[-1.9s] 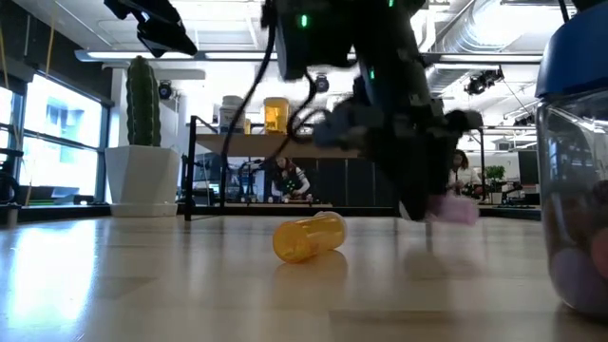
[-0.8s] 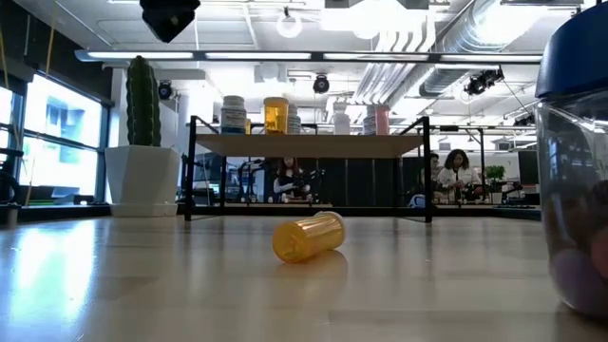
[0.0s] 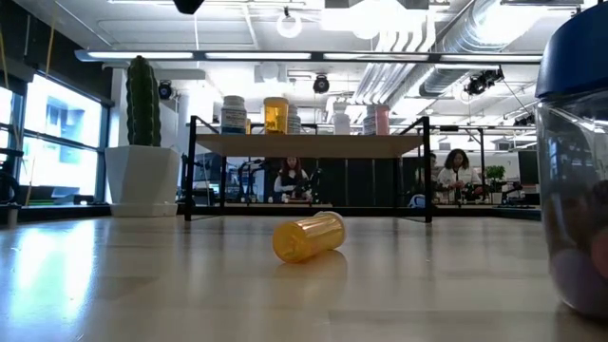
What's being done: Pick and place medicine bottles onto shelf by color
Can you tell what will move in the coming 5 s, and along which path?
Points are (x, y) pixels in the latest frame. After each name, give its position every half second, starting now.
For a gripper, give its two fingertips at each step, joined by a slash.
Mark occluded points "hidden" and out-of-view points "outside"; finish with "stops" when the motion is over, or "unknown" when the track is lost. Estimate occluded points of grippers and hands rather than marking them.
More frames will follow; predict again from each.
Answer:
translucent pink pill bottle: hidden hidden hidden hidden (228, 5) (232, 5) (255, 13) (267, 12) (269, 10) (269, 10) (285, 14)
robot's left gripper: outside outside outside outside outside (243, 11)/(242, 4) (266, 21)/(267, 16) (276, 19)/(278, 14) (278, 14)/(280, 8) (278, 15)/(280, 7) (269, 24)/(278, 14)

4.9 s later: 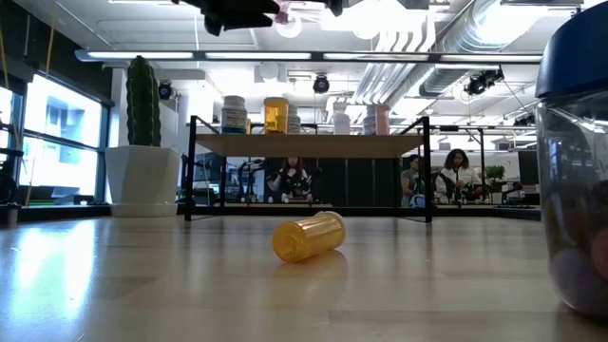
translucent pink pill bottle: (282, 10) (298, 30) (314, 50) (331, 70) (322, 95) (313, 121) stops
robot's left gripper: (272, 23)/(280, 12) (267, 26)/(277, 17) (266, 26)/(276, 18) (263, 29)/(274, 21) (261, 29)/(273, 23) (261, 29)/(273, 23) (261, 30)/(273, 23) (261, 31)/(273, 24) (256, 51)/(267, 42) (256, 50)/(263, 33) (242, 12)/outside
robot's right gripper: outside outside (348, 4)/(350, 11) (324, 56)/(326, 63) (305, 92)/(309, 97) (306, 110)/(311, 113) (309, 116)/(314, 118) (309, 109)/(319, 115) (313, 76)/(322, 87) (341, 32)/(344, 52) outside/(370, 22)

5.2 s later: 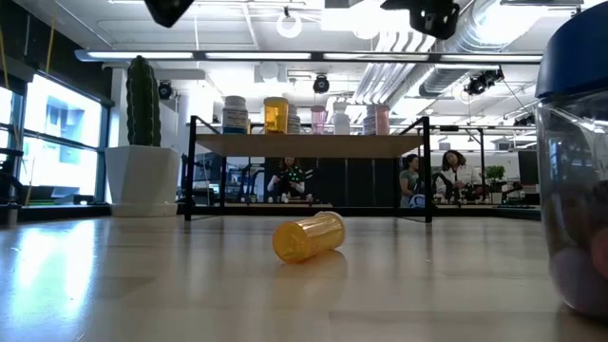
TUMS bottle with blue lid: (581, 163) (581, 163) (581, 163) (581, 163) (581, 163) (574, 162) (563, 158) (523, 96) (445, 61) (360, 37) (308, 25)
robot's left gripper: outside outside (182, 3)/outside (184, 14)/outside (184, 31)/outside (185, 31)/outside (187, 32)/outside (189, 30)/outside (209, 36)/outside (233, 57)/(230, 29) (241, 58)/(247, 41)
robot's right gripper: outside/(385, 10) outside outside outside outside/(532, 119) outside/(555, 173) outside/(568, 169) (573, 58)/(519, 116) outside/(379, 6) outside/(317, 13) (305, 21)/(314, 29)

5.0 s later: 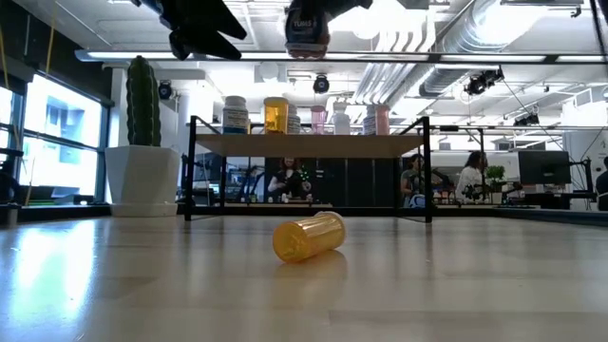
TUMS bottle with blue lid: (308, 25) (335, 45) (348, 77) (338, 103) (336, 115) (336, 117) stops
robot's left gripper: (241, 58)/(247, 41) (240, 70)/(251, 58) (237, 72)/(250, 62) (237, 72)/(250, 63) (237, 72)/(250, 63) (237, 72)/(250, 63) (236, 73)/(249, 64) (236, 73)/(249, 63) (236, 73)/(249, 63) (237, 75)/(249, 65) (239, 52)/(243, 35)
robot's right gripper: (305, 21)/(314, 29) (338, 46)/(344, 49) (344, 71)/(349, 73) (333, 105)/(336, 108) (334, 116)/(336, 121) (340, 118)/(342, 123) (338, 117)/(340, 123) (338, 118)/(341, 124) (338, 116)/(342, 122) (342, 92)/(347, 99) (336, 58)/(346, 72)

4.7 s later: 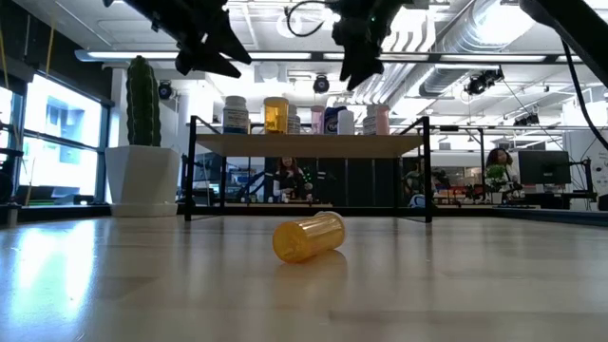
robot's left gripper: (240, 75)/(250, 63) (231, 49)/(232, 30) (223, 41)/(216, 19) (217, 47)/(208, 28) (218, 46)/(207, 28) (218, 46)/(207, 28) (220, 48)/(218, 26) (233, 54)/(236, 30) (239, 76)/(245, 55) (249, 70)/(256, 47) (250, 70)/(256, 46)
robot's right gripper: (342, 81)/(349, 90) (339, 51)/(350, 66) (341, 23)/(352, 40) (374, 51)/(387, 64) (463, 86)/(470, 94) (524, 78)/(541, 87) outside outside outside outside outside

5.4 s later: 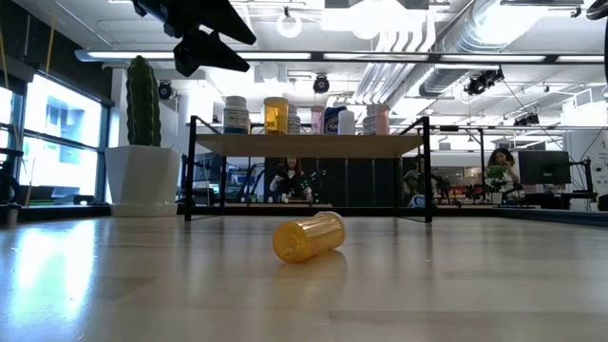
slim beige tube: hidden hidden hidden (530, 105) (475, 88) (384, 60) (377, 40) (401, 66) (395, 81) (399, 88) (403, 95)
robot's left gripper: (250, 69)/(256, 46) (250, 69)/(255, 47) (251, 68)/(254, 49) (252, 66)/(253, 50) (254, 70)/(255, 60) (252, 87)/(258, 78) (247, 93)/(257, 85) stops
robot's right gripper: outside outside outside outside (437, 55)/(445, 60) (378, 42)/(383, 46) (386, 27)/(389, 31) (408, 51)/(410, 54) (401, 66)/(404, 68) (426, 45)/(428, 48) (423, 62)/(425, 64)

